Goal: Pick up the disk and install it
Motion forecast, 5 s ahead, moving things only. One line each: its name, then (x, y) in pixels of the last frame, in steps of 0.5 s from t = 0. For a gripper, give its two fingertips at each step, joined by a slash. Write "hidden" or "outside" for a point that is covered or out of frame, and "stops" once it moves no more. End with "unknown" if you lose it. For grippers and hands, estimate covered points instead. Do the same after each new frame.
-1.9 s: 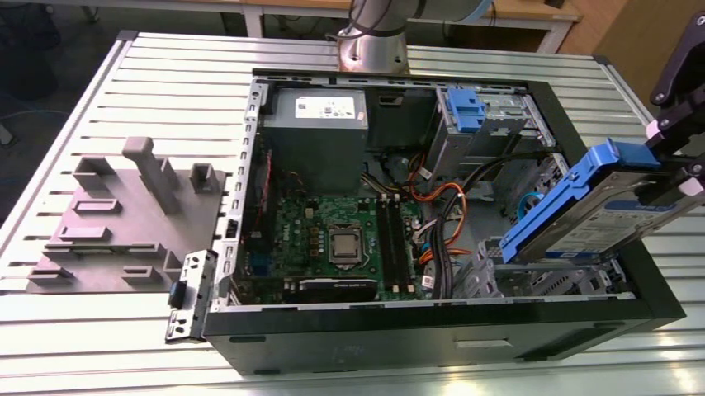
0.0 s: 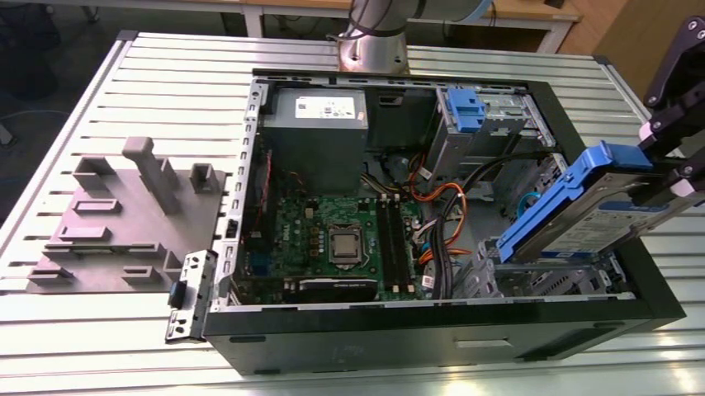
hard disk in blue caddy: (596, 211) (595, 211) (592, 212) (588, 211) (585, 209) (581, 207) stops
gripper: (632, 165)/(648, 192) (630, 166)/(646, 193) (628, 167)/(644, 194) (623, 166)/(639, 193) (620, 164)/(635, 190) (616, 161)/(631, 187) stops

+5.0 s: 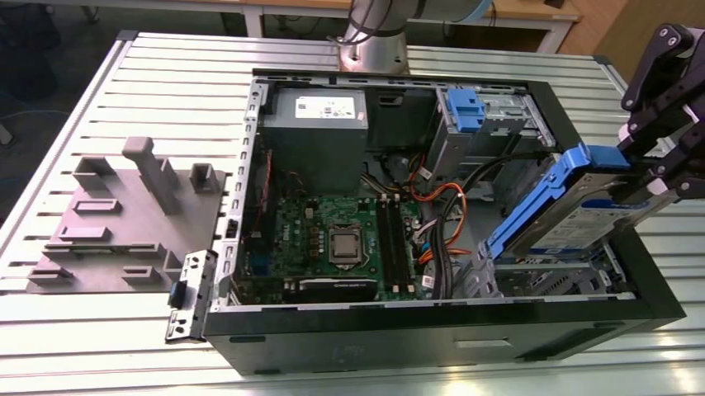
hard disk in blue caddy: (577, 210) (577, 211) (574, 213) (570, 218) (566, 222) (562, 226) (558, 230) (554, 233) (553, 235) stops
gripper: (613, 166)/(628, 191) (613, 166)/(627, 192) (610, 169)/(624, 195) (604, 176)/(618, 202) (599, 184)/(612, 209) (593, 191)/(606, 216) (588, 198)/(600, 223) (583, 205)/(594, 229) (579, 211)/(591, 236) (579, 212)/(590, 236) (575, 216)/(586, 240)

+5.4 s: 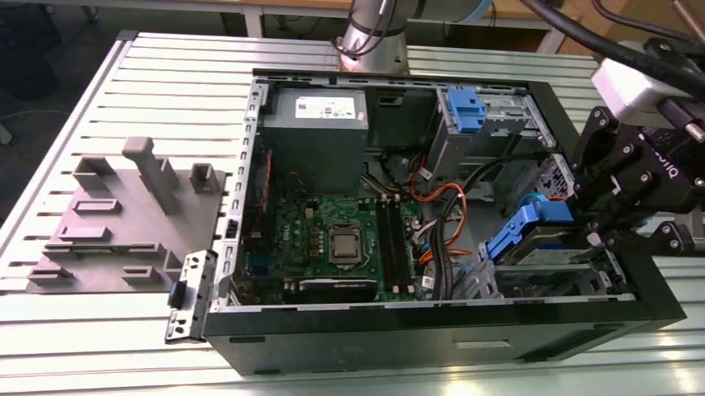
hard disk in blue caddy: (548, 240) (545, 243) (543, 245) (542, 245) (541, 245) (540, 246) (533, 252) (526, 257) (519, 263) stops
gripper: (572, 220)/(582, 244) (568, 226)/(578, 250) (566, 230)/(576, 253) (565, 230)/(576, 254) (564, 227)/(578, 257) (564, 226)/(578, 257) (563, 220)/(582, 262) (559, 218)/(578, 261) (556, 216)/(574, 258) (552, 216)/(570, 257) (550, 218)/(568, 260)

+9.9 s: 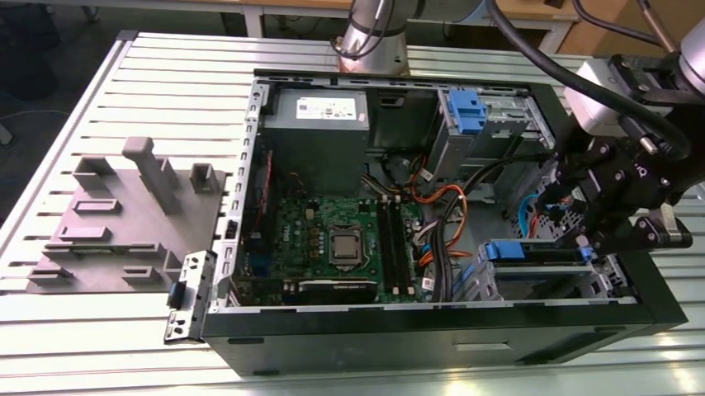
gripper: (555, 203)/(573, 244) (560, 203)/(579, 244) (563, 203)/(581, 244) (563, 203)/(582, 243) (563, 203)/(581, 244) (560, 205)/(579, 245) (560, 205)/(579, 245) (560, 205)/(578, 244) (563, 216)/(572, 235) (566, 223)/(569, 228) (566, 223)/(569, 228)

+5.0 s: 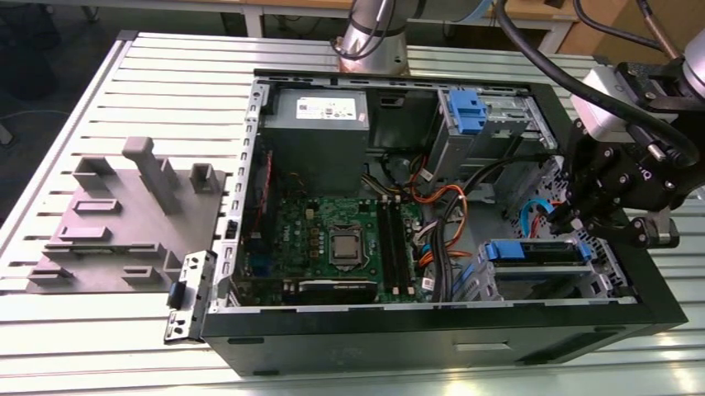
gripper: (566, 223)/(569, 228) (566, 223)/(569, 228) (567, 226)/(570, 231) (568, 231)/(571, 236) (562, 227)/(564, 232) (558, 227)/(560, 232) (556, 232)/(559, 238) (556, 234)/(558, 239) stops

